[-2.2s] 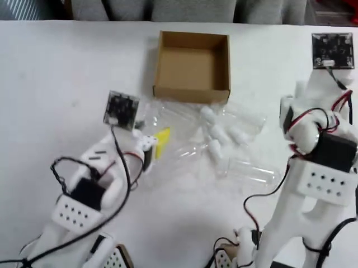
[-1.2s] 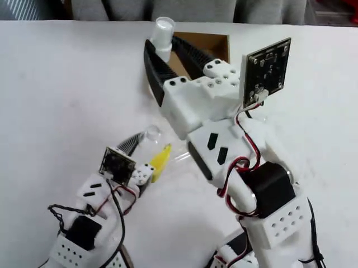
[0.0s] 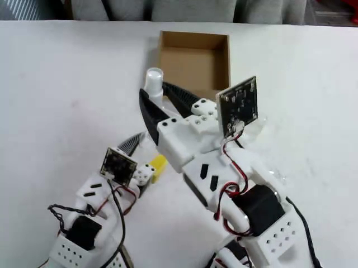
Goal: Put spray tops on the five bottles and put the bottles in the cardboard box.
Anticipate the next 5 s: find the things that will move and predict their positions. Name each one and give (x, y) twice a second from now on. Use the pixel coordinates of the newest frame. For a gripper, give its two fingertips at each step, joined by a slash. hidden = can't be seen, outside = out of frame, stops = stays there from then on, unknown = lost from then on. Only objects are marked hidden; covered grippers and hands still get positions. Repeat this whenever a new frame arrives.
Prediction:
clear plastic bottle: (148, 147) (148, 147) (148, 147) (148, 147) (148, 147) (149, 149) (149, 149) (143, 145) (135, 139) (128, 134) (117, 111)
white spray top: (154, 87) (154, 101) (155, 115) (159, 124) (157, 126) (153, 128) (153, 127) (147, 123) (139, 120) (130, 116) (121, 92)
left gripper: (144, 132)/(171, 145) (144, 132)/(171, 145) (144, 132)/(171, 145) (144, 132)/(171, 145) (144, 132)/(171, 145) (145, 135)/(171, 149) (145, 135)/(170, 149) (138, 130)/(165, 142) (130, 124)/(158, 134) (121, 118)/(152, 125) (99, 97)/(142, 96)
right gripper: (141, 89)/(163, 83) (142, 103)/(162, 97) (145, 114)/(166, 107) (155, 109)/(182, 98) (178, 96)/(185, 95) (164, 105)/(170, 104) (158, 97)/(165, 96) (185, 108)/(191, 106) (218, 124)/(224, 122) (252, 140)/(257, 138) (261, 151)/(267, 150)

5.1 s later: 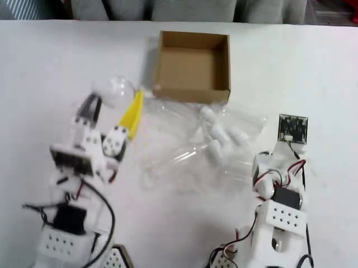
cardboard box: (192, 68) (192, 68) (192, 68) (192, 68) (192, 68) (192, 68) (192, 68) (190, 61) (189, 60) (186, 66) (182, 73)
clear plastic bottle: (115, 106) (142, 60) (155, 57) (155, 52) (151, 48) (147, 43) (146, 41) stops
clear plastic bottle: (176, 114) (176, 114) (176, 114) (176, 114) (176, 114) (176, 114) (176, 114) (176, 114) (176, 114) (175, 118) (173, 123)
white spray top: (119, 88) (138, 25) (152, 28) (149, 25) (143, 22) (137, 18) (136, 16) stops
left gripper: (95, 93)/(140, 90) (133, 39)/(163, 46) (146, 40)/(173, 46) (146, 38)/(172, 42) (142, 34)/(167, 36) (138, 31)/(163, 31) (135, 27)/(162, 27) stops
right gripper: (263, 153)/(269, 152) (263, 153)/(269, 152) (262, 149)/(269, 148) (258, 135)/(265, 134) (254, 118)/(261, 118) (250, 101)/(257, 101) (239, 80)/(245, 80) (230, 69)/(236, 69) (228, 65)/(234, 65) (224, 72)/(230, 71) (218, 81)/(225, 80)

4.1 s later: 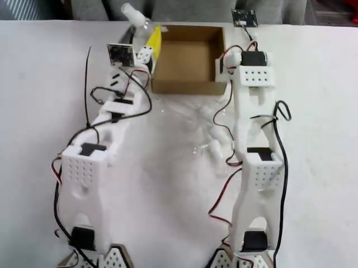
cardboard box: (189, 60) (185, 67) (182, 74) (178, 84) (176, 90) (173, 101) (174, 105) (176, 107) (178, 110) (178, 115) (178, 117)
clear plastic bottle: (143, 39) (144, 39) (144, 40) (144, 39) (143, 39) (144, 43) (145, 49) (145, 56) (144, 61) (134, 61) (116, 63)
clear plastic bottle: (176, 114) (175, 119) (173, 124) (170, 132) (167, 140) (164, 150) (163, 155) (162, 158) (161, 166) (159, 176) (158, 180)
clear plastic bottle: (175, 161) (175, 161) (175, 161) (172, 164) (170, 167) (169, 174) (169, 176) (169, 178) (168, 186) (169, 198) (169, 203)
clear plastic bottle: (239, 118) (240, 119) (240, 120) (242, 122) (243, 123) (247, 122) (250, 119) (252, 117) stops
clear plastic bottle: (255, 173) (255, 173) (255, 173) (256, 176) (257, 179) stops
white spray top: (133, 15) (134, 15) (134, 16) (134, 15) (133, 15) (137, 17) (140, 22) (141, 30) (139, 34) (127, 30) (102, 29)
white spray top: (208, 116) (208, 120) (208, 124) (207, 132) (207, 138) (208, 147) (209, 151) (209, 151) (212, 153) (216, 156) (217, 157)
white spray top: (219, 135) (219, 136) (218, 138) (216, 145) (215, 152) (213, 161) (213, 165) (213, 165) (214, 167) (216, 170) (216, 171)
white spray top: (216, 151) (216, 151) (216, 152) (215, 159) (214, 166) (212, 175) (211, 179) (211, 179) (212, 181) (212, 184) (213, 186)
left gripper: (133, 25)/(159, 25) (133, 26)/(159, 26) (134, 26)/(159, 26) (133, 26)/(159, 26) (133, 25)/(159, 25) (134, 29)/(159, 30) (135, 34)/(159, 36) (135, 44)/(159, 46) (133, 50)/(157, 52) (122, 48)/(150, 49) (103, 49)/(131, 48)
right gripper: (228, 64)/(234, 64) (223, 74)/(229, 73) (217, 83)/(224, 82) (214, 93)/(220, 92) (213, 100)/(219, 99) (212, 106)/(218, 105) (214, 109)/(221, 107) (217, 109)/(223, 107) stops

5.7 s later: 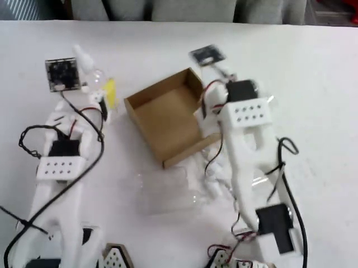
cardboard box: (178, 117) (178, 117) (176, 111) (173, 105) stops
clear plastic bottle: (97, 89) (73, 87) (73, 87) (73, 87) (73, 87) (116, 73) (144, 69) (147, 74) (147, 75) stops
clear plastic bottle: (256, 180) (256, 180) (256, 180) (256, 180) (256, 180) (255, 182) (255, 183) (255, 185) stops
white spray top: (83, 59) (50, 62) (50, 62) (50, 62) (50, 62) (100, 40) (136, 38) (139, 46) (139, 48) (139, 48) (142, 50)
left gripper: (84, 82)/(112, 78) (62, 87)/(84, 75) (62, 87)/(85, 74) (62, 87)/(85, 74) (62, 87)/(86, 73) (105, 63)/(134, 61) (133, 55)/(161, 59) (135, 62)/(161, 65) (136, 63)/(160, 66) (136, 64)/(159, 65) (136, 64)/(165, 68)
right gripper: (210, 113)/(216, 112) (165, 150)/(171, 146) (152, 139)/(158, 136) (139, 128)/(145, 125) (140, 109)/(147, 106) (233, 112)/(239, 112) (263, 142)/(270, 143) (274, 156)/(281, 158) (275, 160)/(281, 161) (273, 160)/(280, 161) (272, 161)/(279, 162)

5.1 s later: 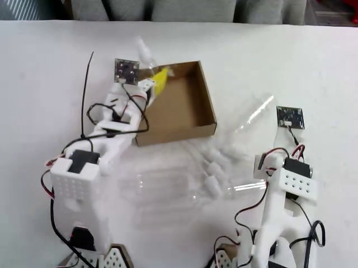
cardboard box: (172, 103) (172, 103) (172, 103) (172, 103) (172, 103) (172, 103) (172, 103) (172, 103) (172, 103) (171, 102) (165, 95)
clear plastic bottle: (158, 180) (158, 180) (158, 180) (158, 180) (158, 180) (158, 180) (158, 180) (158, 180) (158, 180) (159, 169) (142, 152)
clear plastic bottle: (169, 203) (169, 203) (169, 203) (169, 203) (169, 203) (169, 203) (169, 203) (169, 203) (169, 205) (172, 226) (173, 238)
left gripper: (136, 64)/(167, 69) (134, 64)/(172, 70) (124, 74)/(148, 78) (115, 84)/(124, 86) (108, 130)/(117, 132) (130, 168)/(138, 175) (144, 178)/(147, 200) (143, 170)/(148, 210) (143, 165)/(153, 199) (140, 161)/(146, 190) (123, 155)/(131, 180)

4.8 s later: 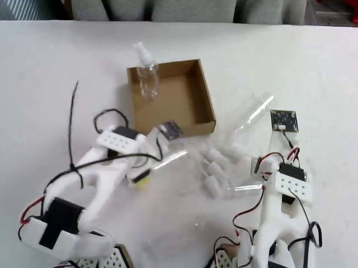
cardboard box: (171, 100) (160, 90) stops
clear plastic bottle: (149, 80) (146, 63) stops
clear plastic bottle: (160, 162) (121, 144) (100, 149) (61, 140) (61, 142) (60, 144) (59, 144) (58, 140) (69, 133) (77, 129) (70, 136)
white spray top: (144, 55) (141, 34) (141, 37) stops
left gripper: (138, 159)/(142, 185) (105, 154)/(117, 176) (84, 162)/(100, 183) (50, 153)/(74, 166) (42, 151)/(64, 161) (34, 149)/(54, 157) (32, 147)/(50, 156) (49, 142)/(69, 169) (65, 132)/(83, 156) (77, 121)/(92, 144) (73, 114)/(80, 140)

